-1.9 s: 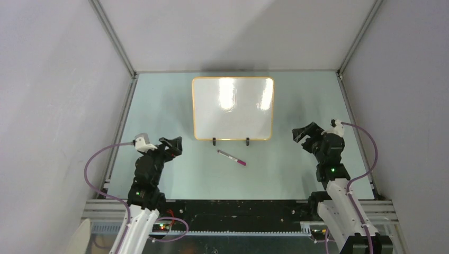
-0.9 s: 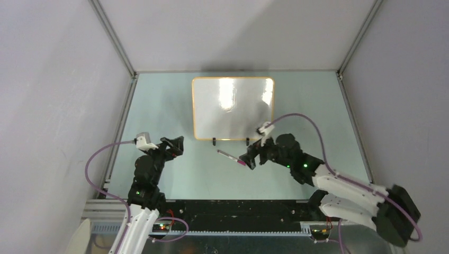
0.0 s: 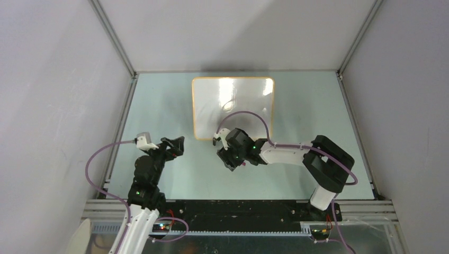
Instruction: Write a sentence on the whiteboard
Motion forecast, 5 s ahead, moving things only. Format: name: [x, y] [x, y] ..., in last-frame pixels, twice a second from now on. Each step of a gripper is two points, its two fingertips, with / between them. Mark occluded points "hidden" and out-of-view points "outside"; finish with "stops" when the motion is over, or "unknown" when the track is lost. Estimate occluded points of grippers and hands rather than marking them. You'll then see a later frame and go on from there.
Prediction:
white marker pen: [229, 156] [228, 159] [229, 148] [234, 141] [233, 144] [231, 144] [230, 146] [230, 145] [230, 145] [230, 145] [226, 144]
magenta marker cap: [241, 162] [239, 166] [240, 157] [245, 152] [244, 154] [241, 154] [239, 156] [238, 155] [239, 154] [238, 154] [236, 152]
robot's left gripper: [167, 142]/[182, 137] [169, 142]/[184, 138] [197, 141]/[209, 145] [211, 126]/[219, 128] [223, 128]/[225, 129] [226, 131]/[227, 132] [226, 134]/[226, 134] [226, 132]/[226, 132] [227, 132]/[227, 132] [226, 132]/[226, 132] [218, 131]/[218, 131]
robot's right gripper: [226, 165]/[233, 157] [230, 160]/[230, 160] [231, 151]/[231, 151] [237, 143]/[237, 143] [234, 145]/[234, 145] [232, 144]/[232, 143] [230, 144]/[234, 138] [233, 155]/[237, 147] [234, 158]/[235, 154] [235, 158]/[235, 158] [233, 154]/[233, 154]

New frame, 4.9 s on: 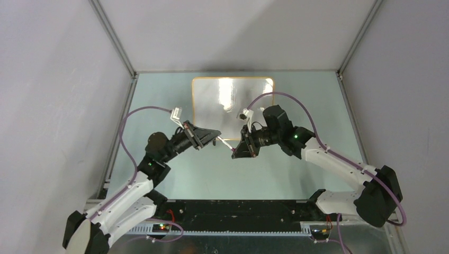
white marker pen: [227, 145] [225, 142] [221, 139] [210, 124] [200, 119] [195, 128] [196, 130] [205, 133] [224, 140] [230, 144] [238, 139]
magenta marker cap: [236, 152] [235, 149] [232, 147] [243, 150] hidden hidden hidden [245, 155] stops
robot's left gripper: [219, 131]/[219, 131] [216, 129]/[216, 129] [211, 127]/[211, 127] [199, 112]/[199, 112] [190, 106]/[190, 106] [187, 117]/[187, 117] [187, 118]/[187, 118] [196, 121]/[196, 121] [223, 126]/[223, 126] [235, 130]/[235, 130] [221, 125]/[233, 132]
robot's right gripper: [233, 155]/[233, 154] [232, 151]/[233, 150] [230, 148]/[231, 148] [241, 154]/[241, 154] [248, 169]/[249, 169] [244, 159]/[247, 157] [243, 158]/[249, 155] [235, 150]/[245, 143] [229, 145]/[237, 135] [229, 146]/[232, 142] [232, 141]/[232, 141]

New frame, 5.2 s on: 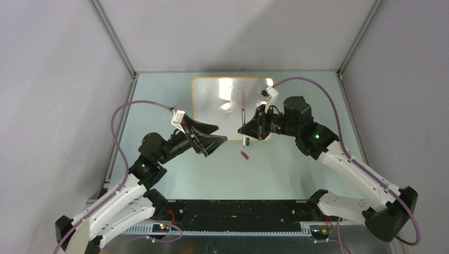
white marker pen: [243, 127] [239, 121] [234, 125] [236, 132] [243, 147] [245, 156] [246, 158] [253, 148] [253, 132] [247, 123] [245, 122]
robot's left gripper: [219, 127]/[227, 137] [229, 129]/[232, 138] [234, 135]/[235, 137] [235, 143]/[235, 143] [238, 159]/[238, 159] [241, 166]/[241, 166] [241, 168]/[241, 168] [225, 137]/[233, 153] [182, 106]/[191, 105] [182, 90]/[187, 88] [192, 88]/[194, 87]
robot's right gripper: [239, 130]/[239, 130] [232, 123]/[232, 123] [227, 127]/[227, 127] [232, 130]/[237, 123] [250, 148]/[254, 140] [247, 153]/[249, 150] [246, 155]/[246, 154] [254, 145]/[254, 144] [253, 126]/[254, 125] [249, 118]/[250, 118] [248, 117]/[249, 117]

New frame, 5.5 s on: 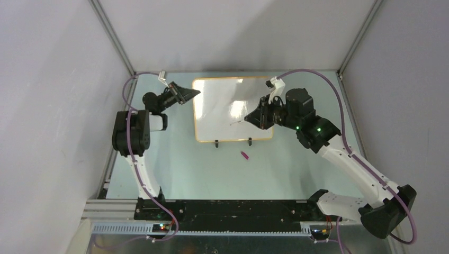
white marker pen: [243, 121] [234, 121] [223, 112] [218, 104] hidden hidden hidden hidden hidden hidden hidden
robot's right gripper: [246, 117]/[247, 117] [236, 118]/[237, 118] [222, 110]/[223, 109] [214, 101]/[215, 100] [214, 99]/[215, 98] [214, 98]/[215, 97] [215, 95]/[216, 94] [216, 97]/[217, 97] [214, 99]/[215, 98] [213, 102]/[214, 101] [217, 105]/[218, 104]

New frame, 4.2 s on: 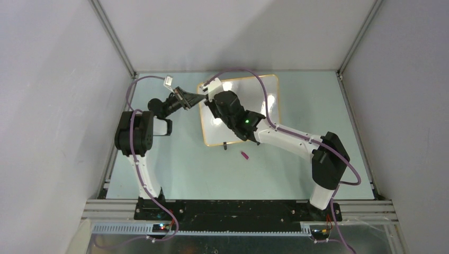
robot's right gripper: [212, 101]/[213, 100] [214, 103]/[215, 102] [220, 105]/[220, 105] [217, 109]/[218, 108] [214, 111]/[215, 110] [211, 109]/[212, 109] [214, 110]/[215, 110] [219, 107]/[220, 106] [222, 101]/[223, 101] stops

